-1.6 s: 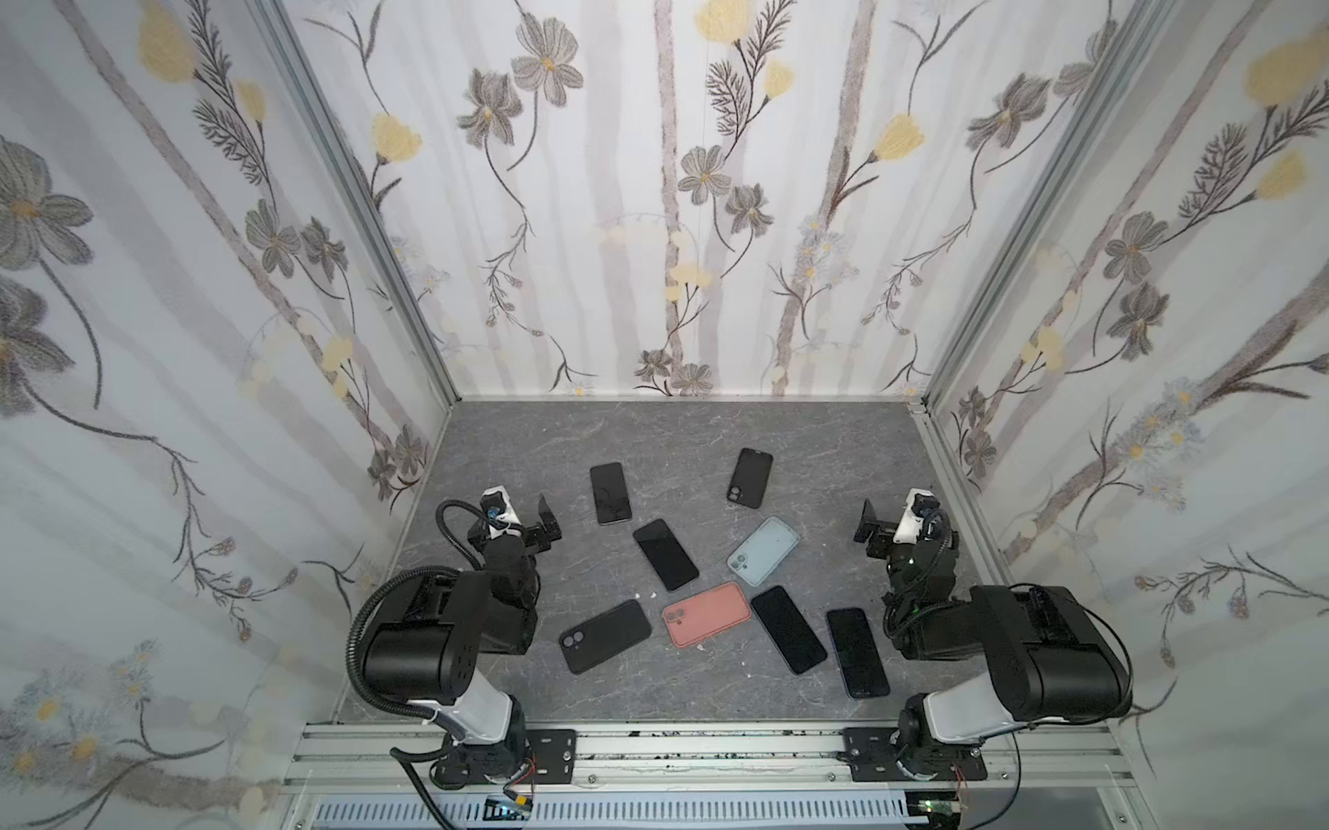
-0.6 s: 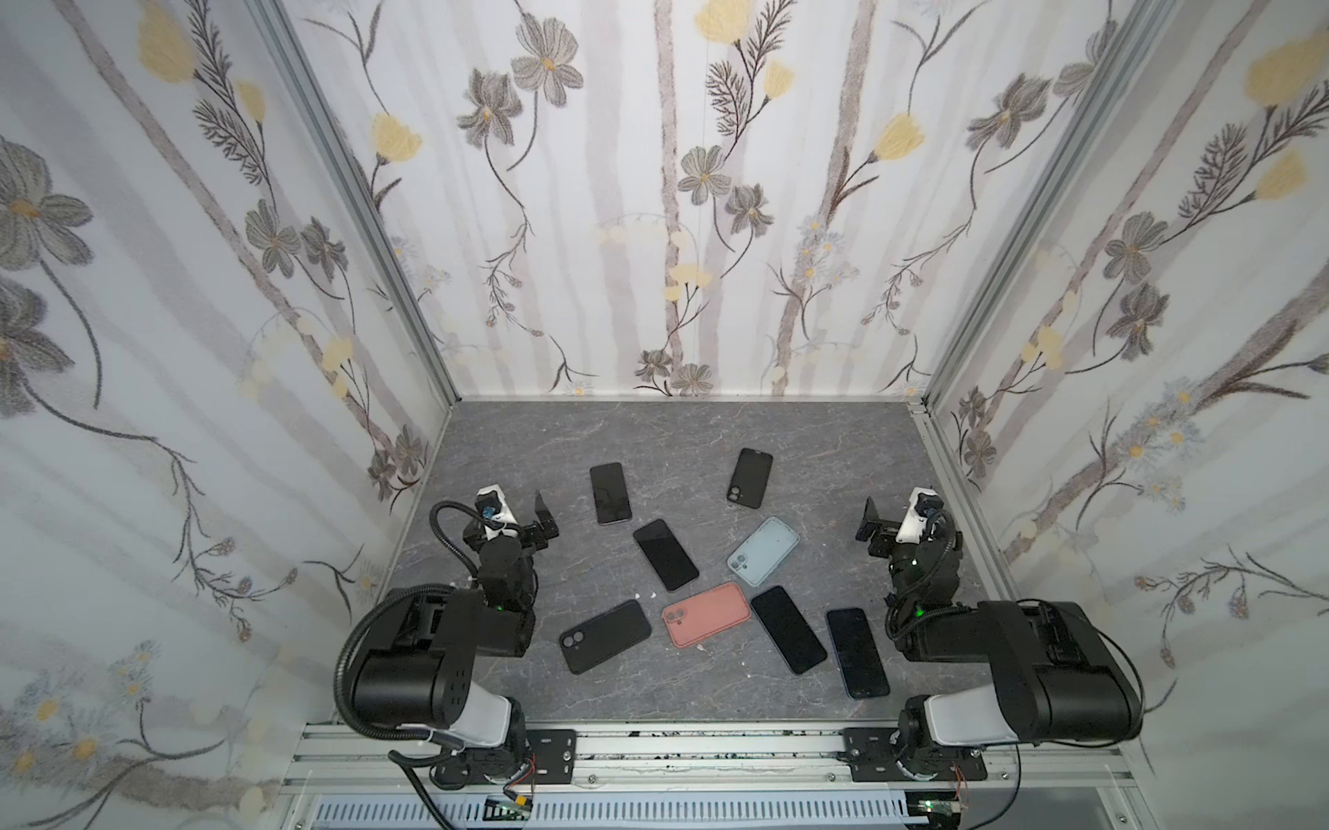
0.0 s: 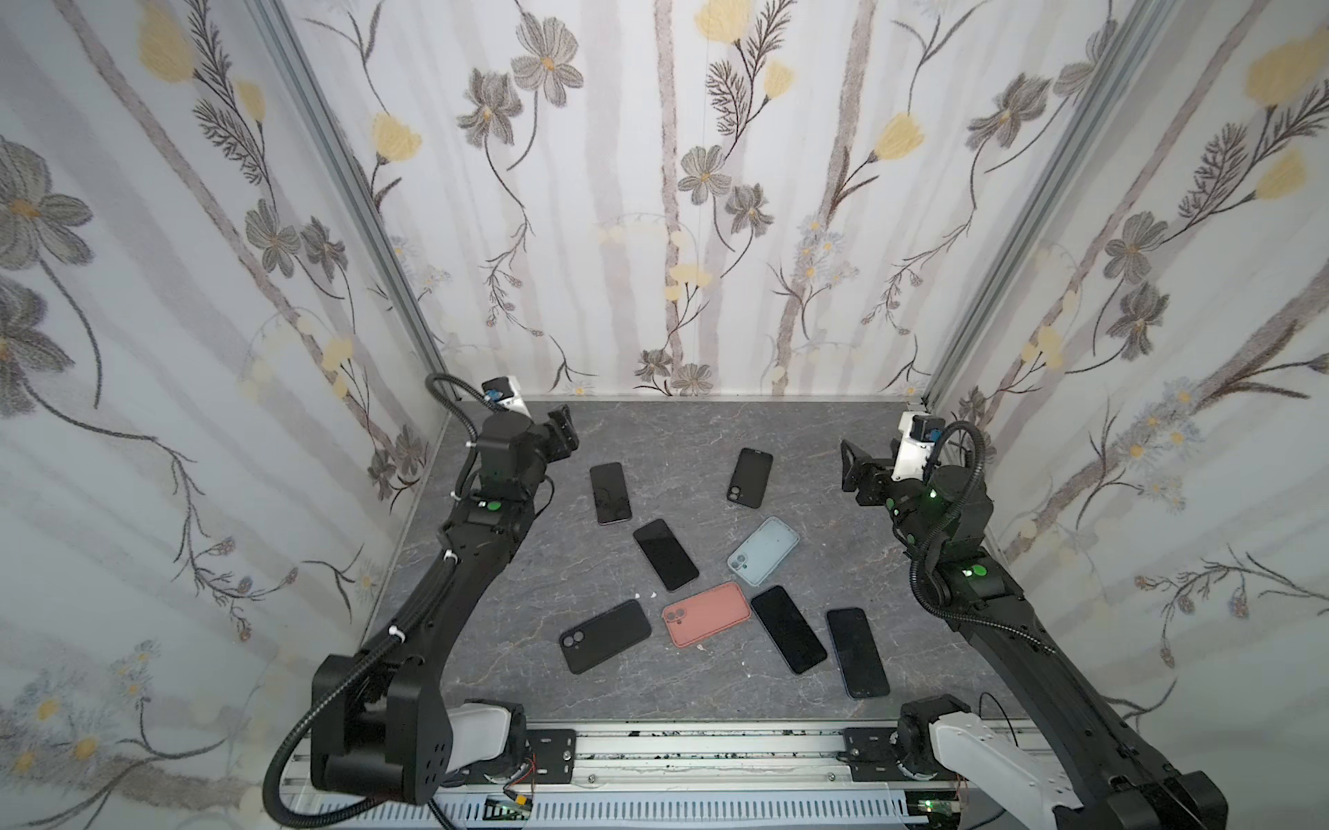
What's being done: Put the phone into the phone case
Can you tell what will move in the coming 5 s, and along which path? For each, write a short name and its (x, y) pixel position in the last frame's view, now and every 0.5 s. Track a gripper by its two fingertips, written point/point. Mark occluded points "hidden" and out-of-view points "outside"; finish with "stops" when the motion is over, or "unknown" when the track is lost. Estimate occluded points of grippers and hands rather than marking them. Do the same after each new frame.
black phone case: (750, 477) (750, 477) (750, 477) (750, 477) (750, 478) (747, 484) (726, 487) (710, 492) stops
robot's left gripper: (528, 421)/(565, 409) (633, 446)/(669, 449) (705, 460)/(728, 469) (723, 464)/(745, 473) (728, 478)/(742, 485) (728, 488)/(729, 489) (699, 483)/(699, 484) (687, 465)/(694, 481) (720, 462)/(732, 474) (738, 484)/(753, 489) (752, 500)/(767, 506)
robot's right gripper: (844, 442)/(890, 442) (792, 504)/(833, 504) (817, 495)/(857, 498) (812, 498)/(853, 501) (809, 503)/(850, 504) (812, 505)/(852, 507) (806, 502)/(844, 503) stops

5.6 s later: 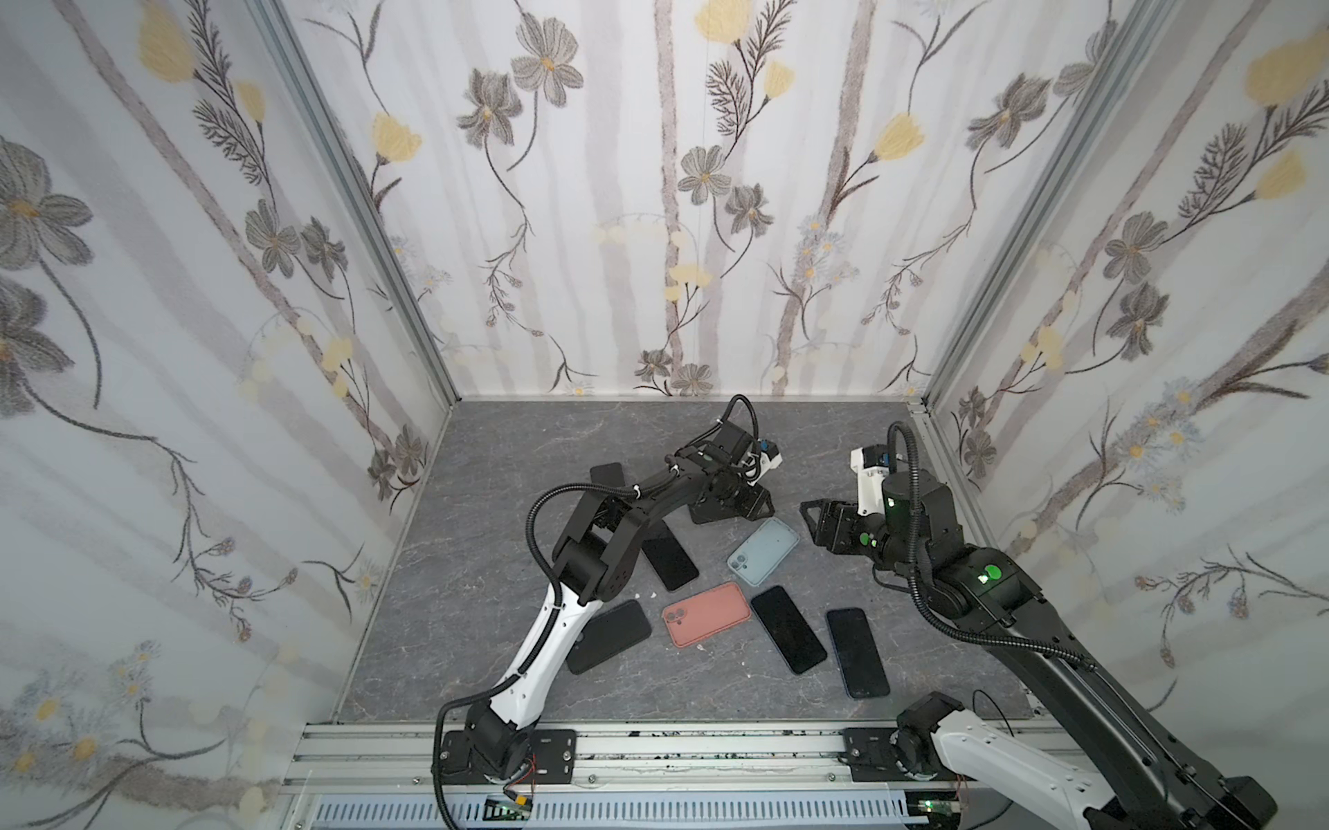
robot's left gripper: (763, 506)/(775, 513) (763, 511)/(774, 519) (760, 514)/(772, 521) (743, 507)/(755, 514) (713, 521)/(724, 527) (704, 527)/(713, 533) (702, 531)/(706, 535) (704, 539)/(704, 540) (703, 548)/(704, 548) (698, 535)/(703, 549) (722, 541)/(727, 553)
robot's right gripper: (802, 506)/(837, 508) (802, 505)/(837, 508) (799, 506)/(834, 509) (797, 509)/(830, 511) (793, 514)/(826, 516) (790, 518)/(823, 520) (789, 519)/(821, 520) (788, 520)/(820, 520) (790, 520)/(822, 521) (791, 525)/(824, 526) (808, 558)/(841, 561)

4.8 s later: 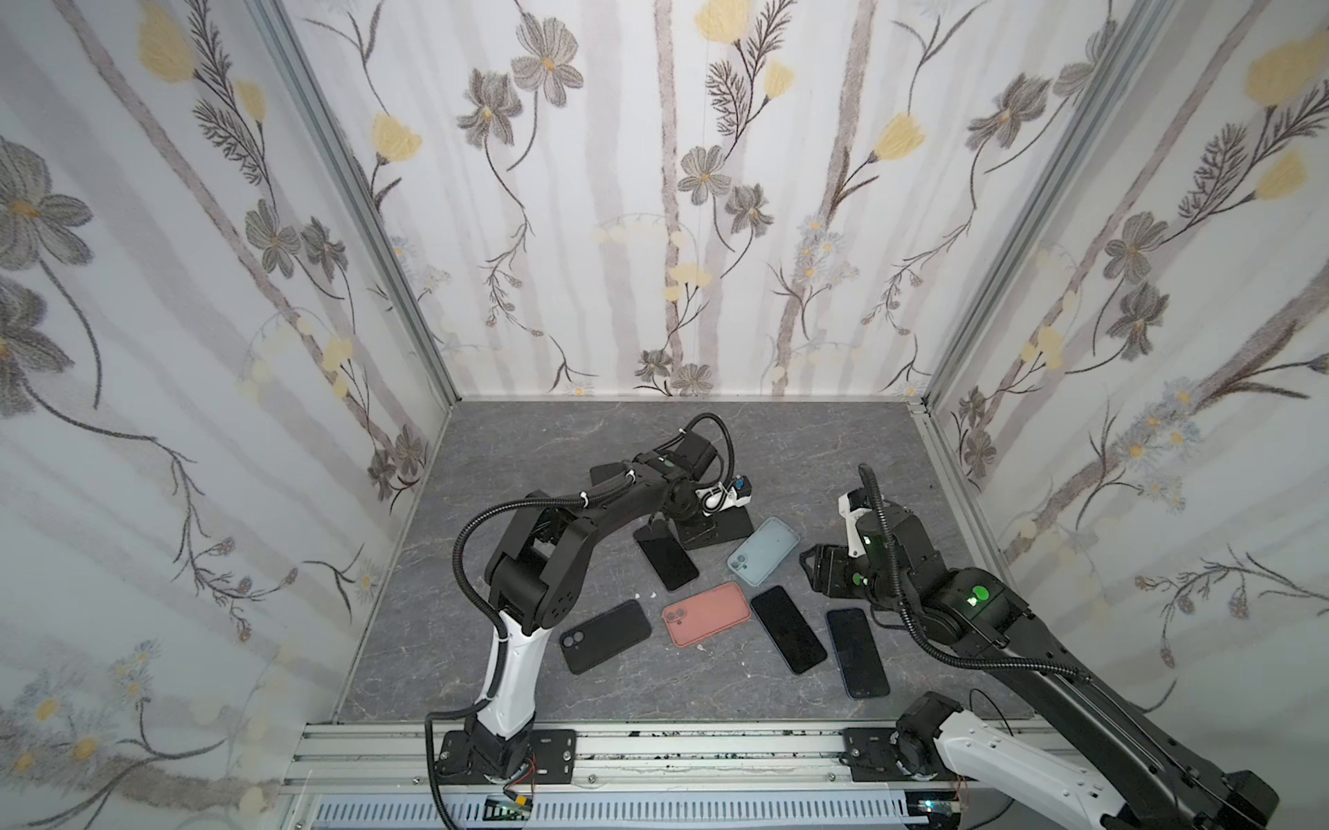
black smartphone: (789, 629) (789, 629) (790, 630) (791, 631) (791, 631) (791, 631) (785, 631) (783, 631) (783, 631) (784, 608) (771, 584)
robot's left gripper: (708, 525)/(714, 540) (729, 547)/(734, 556) (745, 546)/(750, 557) (713, 491)/(729, 505) (651, 510)/(686, 526) (648, 499)/(685, 516) (650, 501)/(687, 519) (652, 504)/(689, 521) (658, 508)/(694, 526) (680, 512)/(712, 530) (705, 516)/(735, 532)
robot's right gripper: (801, 557)/(834, 560) (812, 558)/(845, 562) (813, 566)/(846, 570) (791, 633)/(840, 635) (771, 644)/(824, 640) (767, 644)/(820, 637) (768, 645)/(808, 639) (767, 648)/(803, 640) (769, 646)/(805, 638) (770, 627)/(806, 620) (754, 593)/(790, 581)

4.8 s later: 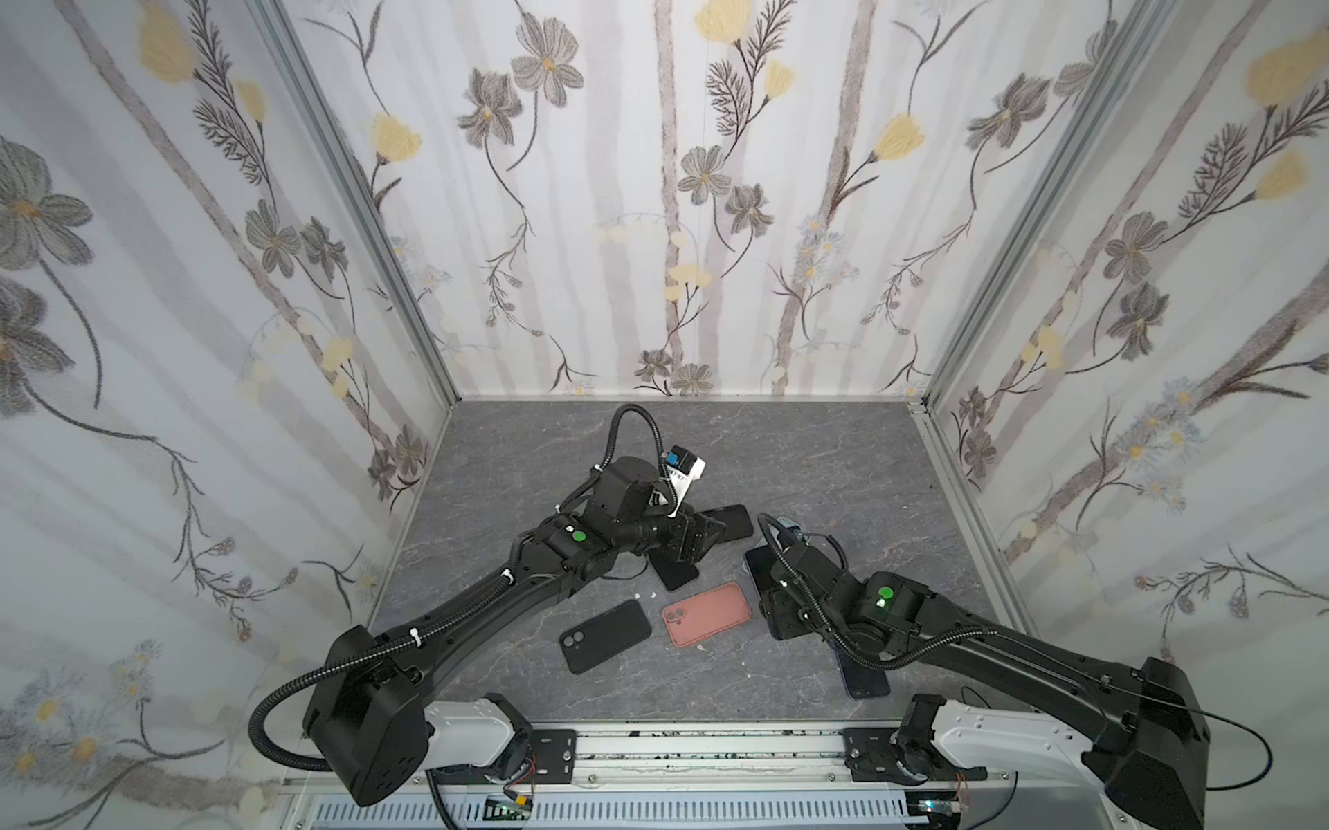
black smartphone: (779, 589) (761, 575) (746, 564) (740, 561) (725, 531) (685, 447) (679, 423) (682, 432) (685, 442) (692, 447) (724, 463)
robot's left gripper: (695, 512)/(725, 530) (716, 524)/(742, 536) (714, 531)/(735, 537) (723, 534)/(730, 536) (717, 520)/(718, 520) (655, 435)/(657, 435) (641, 415)/(641, 415) (642, 430)/(642, 430) (646, 437)/(645, 438) (642, 435)/(643, 436) (633, 436)/(649, 430)
robot's right gripper: (763, 606)/(799, 597) (740, 586)/(774, 570) (730, 585)/(762, 567) (724, 582)/(757, 562) (716, 566)/(752, 544) (747, 482)/(784, 475) (725, 470)/(741, 464) (726, 463)/(734, 457) (715, 454)/(720, 450) (721, 447)/(722, 446) (769, 437)/(772, 438)

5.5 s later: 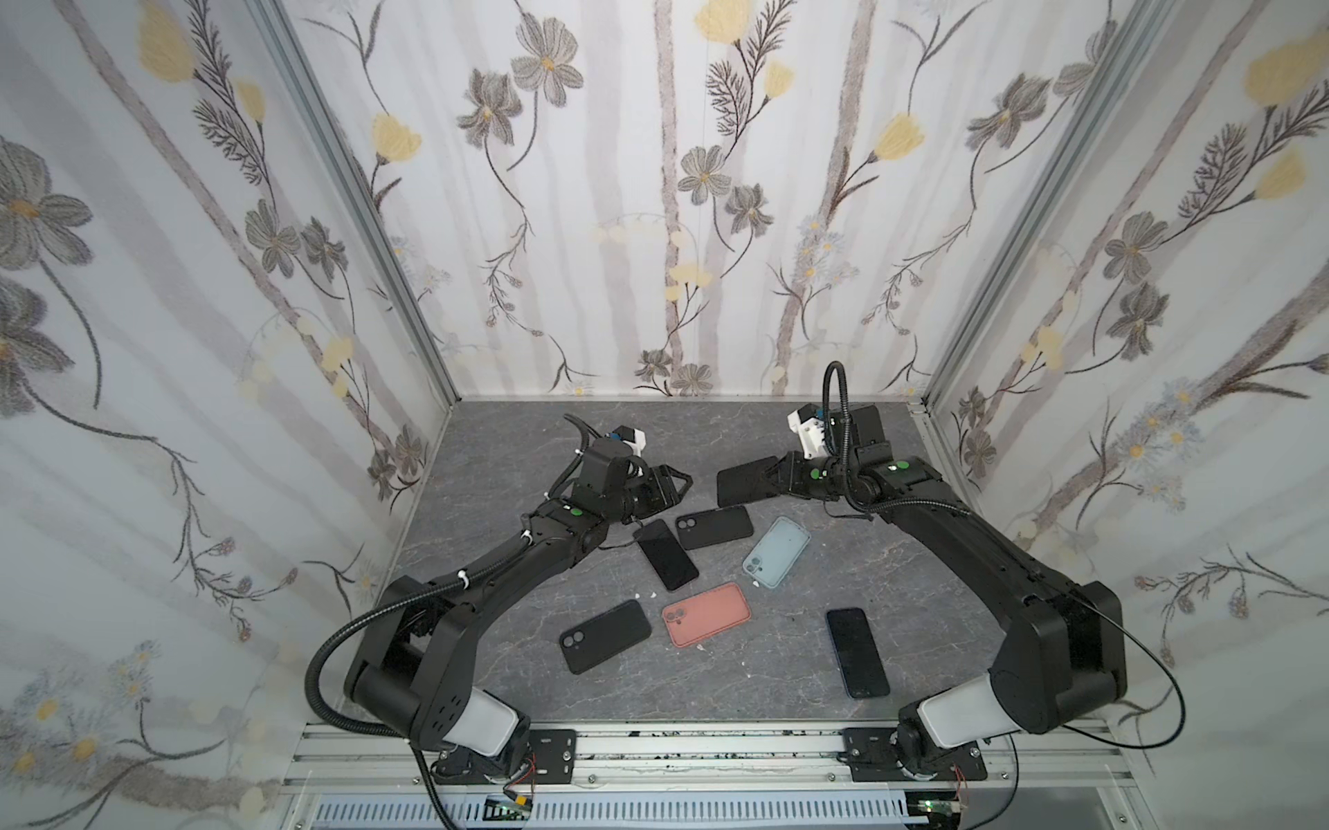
black smartphone: (756, 479) (743, 497) (741, 508) (754, 508) (759, 508) (762, 508) (750, 512) (744, 516) (737, 518) stops
robot's left gripper: (670, 489)/(691, 480) (678, 525)/(701, 519) stops
robot's right gripper: (762, 476)/(764, 476) (740, 501)/(742, 502) (753, 504)/(755, 505) (766, 505)/(768, 506) (771, 504)/(773, 505) (772, 503)/(775, 504) (763, 506)/(765, 508) (754, 512)/(755, 513) (748, 518)/(750, 519) (749, 519)/(754, 523) (747, 512)/(761, 519)

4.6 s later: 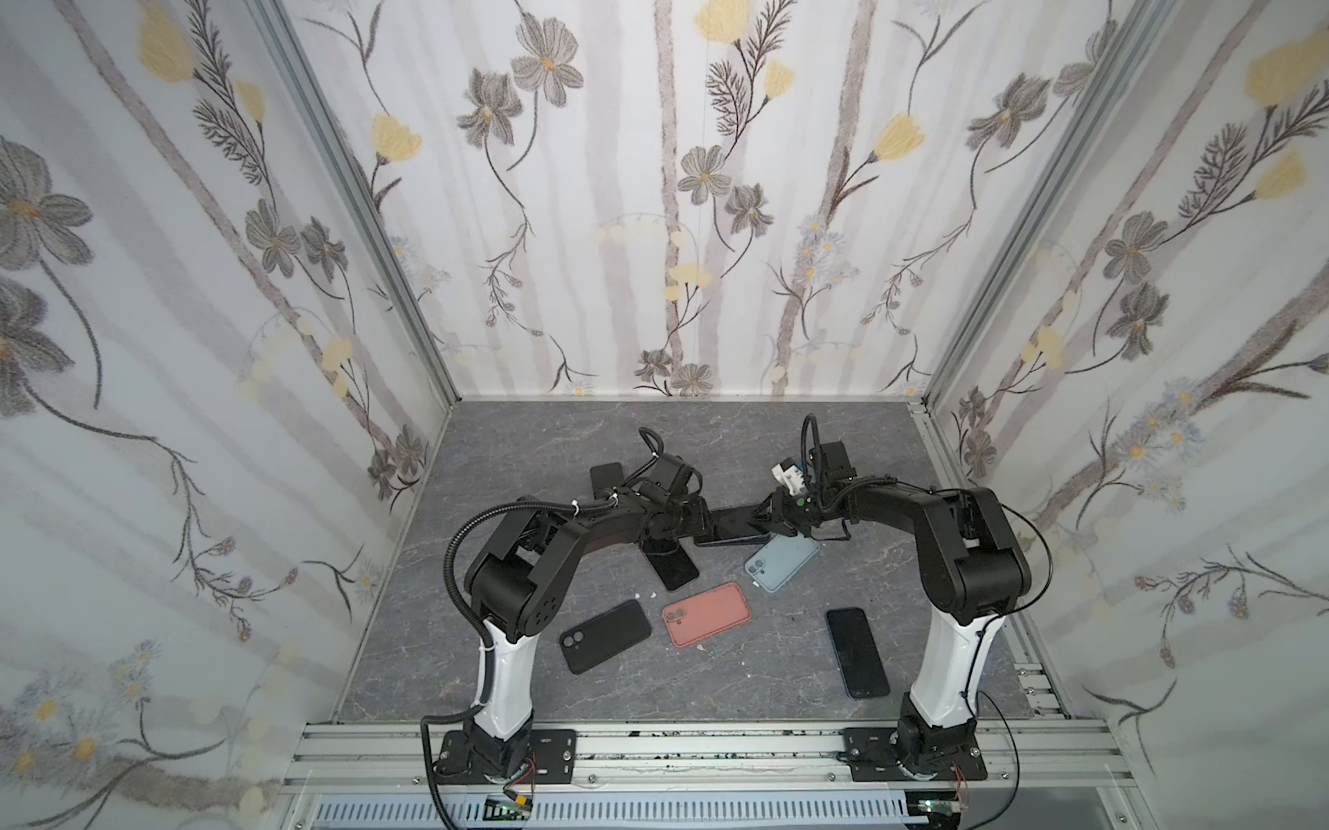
robot's right gripper: (749, 519)/(755, 523) (749, 511)/(764, 518) (758, 514)/(773, 520) (758, 529)/(766, 532) stops

